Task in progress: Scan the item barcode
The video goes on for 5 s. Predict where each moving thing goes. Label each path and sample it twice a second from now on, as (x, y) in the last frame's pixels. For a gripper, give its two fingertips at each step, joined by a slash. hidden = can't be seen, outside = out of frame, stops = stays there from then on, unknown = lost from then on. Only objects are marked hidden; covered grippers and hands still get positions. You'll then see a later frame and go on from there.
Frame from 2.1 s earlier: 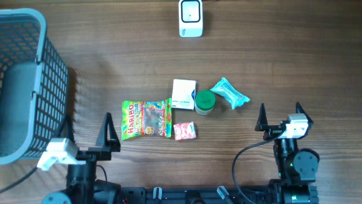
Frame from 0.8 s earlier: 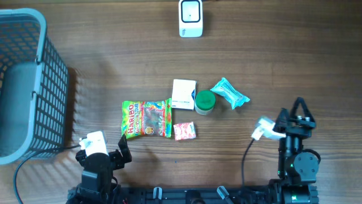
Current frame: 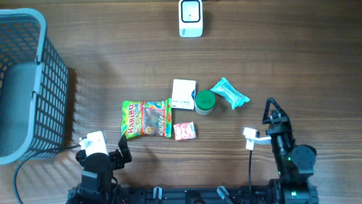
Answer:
robot's right gripper: (275, 109)/(270, 99) (231, 132)/(231, 117) (226, 136)/(222, 130) (222, 129)/(232, 114) (225, 109)/(244, 76) (220, 64)/(220, 38) (217, 44)/(218, 59) (224, 56)/(247, 72) (200, 102)/(216, 82) (196, 110)/(209, 89) (195, 100)/(209, 78)

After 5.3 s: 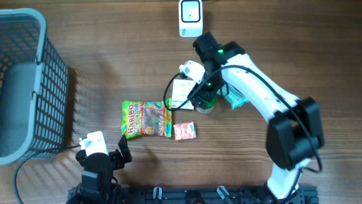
small jar with green lid: (205, 101) (204, 99) (202, 98) (195, 100) (190, 100) (187, 93) (182, 76) (177, 57) hidden (191, 4) hidden
robot's right gripper: (195, 106)/(208, 85) (199, 109)/(209, 99) (194, 100)/(210, 96) (188, 100)/(204, 102) (181, 97)/(197, 103) (177, 88)/(192, 97) (173, 80)/(188, 87) (175, 19)/(190, 22) outside/(196, 3) outside outside

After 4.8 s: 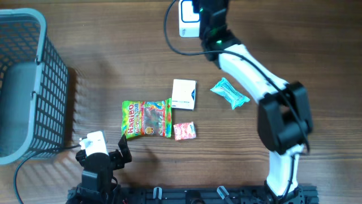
teal plastic packet: (230, 93) (230, 93) (230, 93) (230, 93) (230, 93) (230, 93) (230, 94) (217, 97) (194, 110) (178, 122) (178, 124)
small pink packet: (184, 131) (184, 131) (184, 131) (184, 131) (184, 131) (184, 131) (184, 131) (184, 131) (186, 133) (191, 136) (193, 137)
robot's right gripper: outside (344, 40)/outside (361, 85)/outside outside (254, 46)/(279, 51) (218, 102)/(237, 93) (228, 94)/(242, 87) (225, 104)/(227, 104) (187, 97)/(189, 99) (176, 86)/(184, 96) (170, 100)/(189, 106)

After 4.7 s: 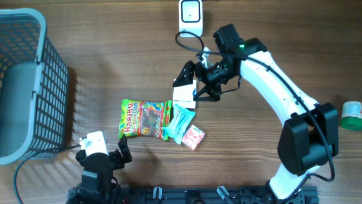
teal plastic packet: (179, 124) (178, 125) (178, 126) (177, 116) (168, 108) (170, 109) (178, 111) (166, 86) (153, 60) (171, 56) (189, 9)
robot's right gripper: (174, 86)/(193, 99) (170, 108)/(188, 114) (169, 114)/(186, 122) (180, 121)/(184, 122) (168, 102)/(171, 103) (167, 115)/(170, 118) (176, 109)/(179, 111) (183, 64)/(185, 65) (151, 60)/(149, 57) (169, 54)/(171, 55) outside

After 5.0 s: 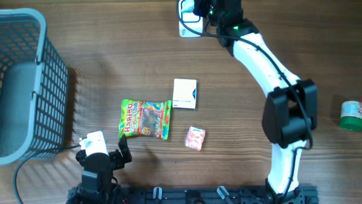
teal plastic packet: (190, 6) (211, 21) (270, 49) (331, 65) hidden (347, 79) stops
robot's right gripper: outside (193, 1)/(196, 2) (280, 36)/(284, 38) (350, 71)/(356, 77) (265, 46)/(286, 61) (184, 95)/(209, 94) (186, 123)/(212, 116) (192, 131)/(200, 122) (182, 127)/(197, 117) (188, 127)/(212, 115) (191, 141)/(215, 131)

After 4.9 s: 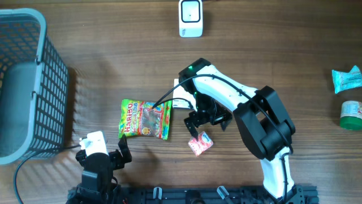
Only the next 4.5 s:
robot's right gripper: (197, 141)/(222, 130) (195, 149)/(212, 143) (190, 147)/(208, 140) (194, 135)/(210, 130) (212, 111)/(239, 108) (235, 110)/(263, 111) (192, 133)/(207, 133) (195, 132)/(213, 130) (203, 135)/(216, 138) (203, 139)/(210, 141)

